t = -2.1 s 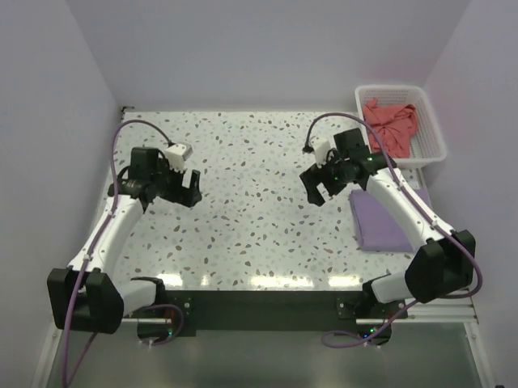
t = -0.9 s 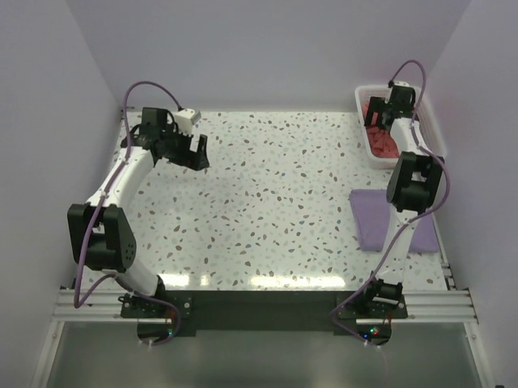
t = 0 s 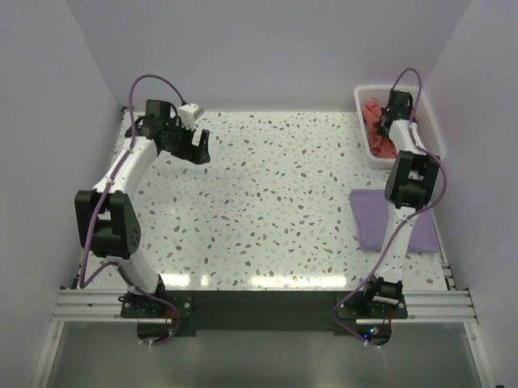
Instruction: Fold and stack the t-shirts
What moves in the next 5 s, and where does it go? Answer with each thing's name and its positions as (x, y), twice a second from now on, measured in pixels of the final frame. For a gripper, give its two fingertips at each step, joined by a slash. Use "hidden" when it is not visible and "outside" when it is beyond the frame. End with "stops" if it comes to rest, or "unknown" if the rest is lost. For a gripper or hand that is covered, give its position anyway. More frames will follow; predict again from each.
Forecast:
red t-shirt: (388, 127) (382, 125) (363, 59) (229, 189) (222, 195) (223, 195) (240, 190) (244, 190) (245, 190) (248, 187) (250, 159)
robot's left gripper: (188, 151)/(209, 159) (185, 152)/(207, 162) (177, 149)/(200, 159) (164, 149)/(188, 159) (173, 181)/(189, 188) (180, 193)/(186, 195) (166, 160)/(171, 162) (205, 180)/(214, 186) (210, 185)/(217, 188) (207, 174)/(207, 174) (150, 102)/(150, 102)
robot's right gripper: (385, 134)/(386, 134) (396, 108)/(397, 108) (373, 44)/(374, 44) (273, 146)/(291, 128) (276, 196)/(291, 185) (282, 193)/(282, 193) (297, 165)/(297, 164) (298, 171)/(298, 171) (301, 172)/(301, 172) (307, 170)/(307, 169) (315, 135)/(315, 135)

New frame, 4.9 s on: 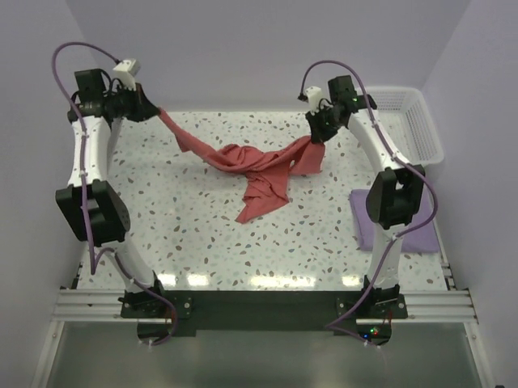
red t-shirt: (253, 165) (240, 134) (237, 123) (246, 109) (235, 47) (241, 134) (241, 168) (241, 171) (241, 171) (241, 161) (244, 161)
robot's left gripper: (159, 110)/(159, 110) (93, 71)/(93, 71) (83, 55)/(83, 55) (109, 31)/(109, 31) outside (127, 149)/(127, 149) (119, 171)/(135, 174) (157, 196)/(171, 202) (153, 205)/(159, 209) (157, 162)/(158, 163) (171, 166)/(177, 171)
robot's right gripper: (314, 141)/(314, 141) (329, 90)/(329, 90) (343, 69)/(343, 69) (339, 41)/(339, 41) outside (319, 166)/(321, 162) (302, 201)/(307, 182) (274, 230)/(275, 217) (279, 232)/(280, 228) (281, 204)/(283, 200) (286, 198)/(290, 190)

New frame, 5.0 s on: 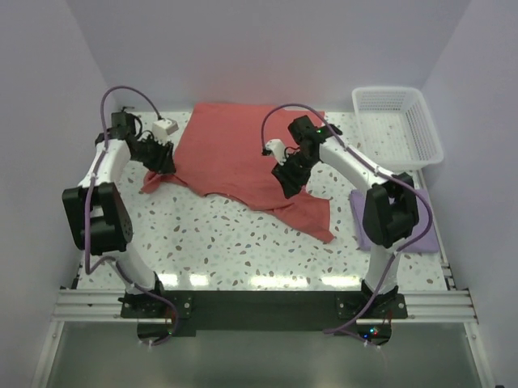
red t-shirt: (244, 161) (244, 161) (244, 161) (244, 161) (244, 161) (244, 162) (244, 176) (241, 182) (241, 184) (244, 187) (244, 189)
robot's left gripper: (171, 166)/(177, 171) (194, 183)/(196, 194) (197, 186)/(196, 196) (197, 187)/(197, 188) (197, 186)/(197, 186) (186, 185)/(186, 185) (171, 230)/(169, 236) (156, 184)/(160, 187) (137, 164)/(148, 167) (152, 177)/(153, 177) (142, 150)/(146, 151)
robot's right gripper: (285, 198)/(290, 190) (267, 214)/(269, 203) (268, 213)/(268, 202) (265, 207)/(266, 196) (266, 202)/(266, 202) (262, 207)/(261, 207) (261, 247)/(259, 241) (279, 205)/(280, 200) (289, 216)/(289, 211) (291, 219)/(292, 214) (286, 228)/(286, 223)

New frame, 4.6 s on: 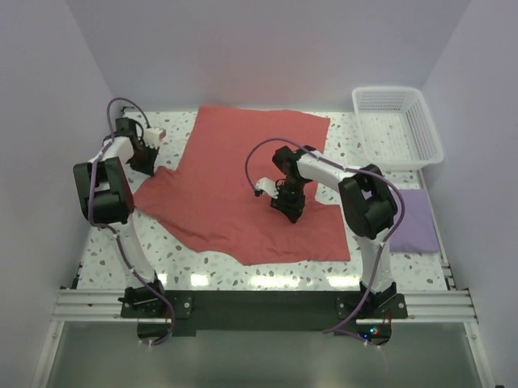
red t-shirt: (244, 188) (244, 190) (244, 192) (236, 201) (223, 194) (216, 194) (208, 201) (208, 201) (209, 200) stops
robot's left gripper: (152, 174)/(152, 174) (144, 158)/(149, 159) (160, 202)/(163, 202) (155, 157)/(158, 157) (152, 141)/(164, 144) (165, 214)/(175, 216) (131, 190)/(144, 192) (149, 198)/(161, 203) (141, 242)/(153, 251) (144, 246)/(152, 258) (148, 207)/(159, 215)
robot's right gripper: (293, 223)/(293, 218) (283, 219)/(284, 215) (296, 214)/(297, 209) (267, 249)/(267, 244) (281, 191)/(283, 187) (295, 195)/(296, 192) (276, 230)/(278, 225) (287, 210)/(289, 207) (300, 195)/(303, 192) (304, 195)/(309, 189) (299, 237)/(302, 231)

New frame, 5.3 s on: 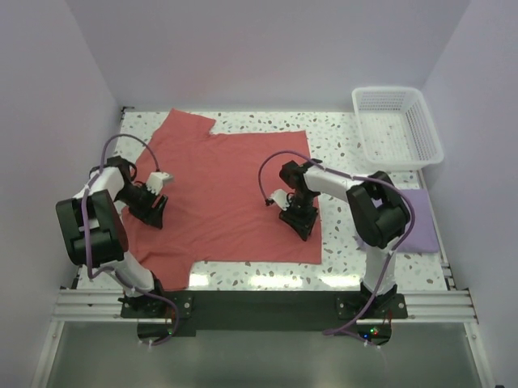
red t-shirt: (215, 200) (221, 202) (223, 202) (223, 202) (223, 202) (223, 202) (223, 202) (223, 201) (222, 200) (221, 200) (220, 209)
robot's left gripper: (152, 219)/(162, 227) (152, 195)/(165, 203) (144, 117)/(160, 121) (152, 111)/(169, 114) (152, 118)/(170, 122) (158, 125)/(175, 129) (165, 126)/(176, 129) (174, 127)/(174, 127) (168, 113)/(168, 113) (155, 122)/(155, 122) (151, 144)/(151, 144)
robot's right gripper: (304, 239)/(308, 234) (301, 213)/(307, 205) (301, 142)/(313, 136) (301, 136)/(310, 133) (304, 135)/(310, 133) (305, 136)/(305, 136) (304, 136)/(304, 136) (304, 136)/(304, 136) (303, 129)/(303, 129) (305, 131)/(306, 131) (310, 144)/(310, 144)

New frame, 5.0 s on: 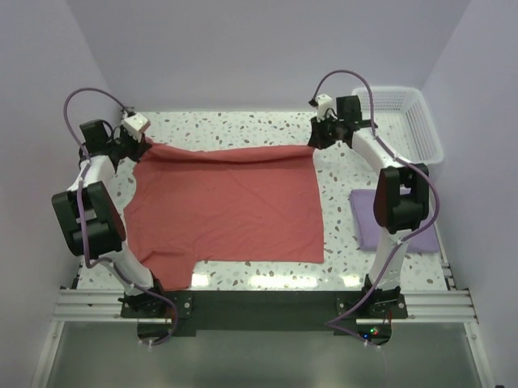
robot's left gripper: (151, 144)/(151, 144) (154, 182)/(154, 182) (148, 168)/(148, 168) (144, 169)/(151, 177) (149, 162)/(159, 169) (147, 167)/(156, 172) (149, 167)/(154, 169) (141, 169)/(150, 172) (140, 172)/(148, 174) (143, 169)/(143, 169) (137, 165)/(145, 167)
robot's right gripper: (310, 144)/(310, 144) (310, 164)/(310, 164) (308, 172)/(308, 171) (306, 181)/(311, 176) (301, 177)/(306, 172) (301, 191)/(304, 185) (304, 187)/(304, 187) (304, 187)/(305, 187) (305, 187)/(305, 187) (305, 185)/(305, 185) (305, 183)/(305, 182)

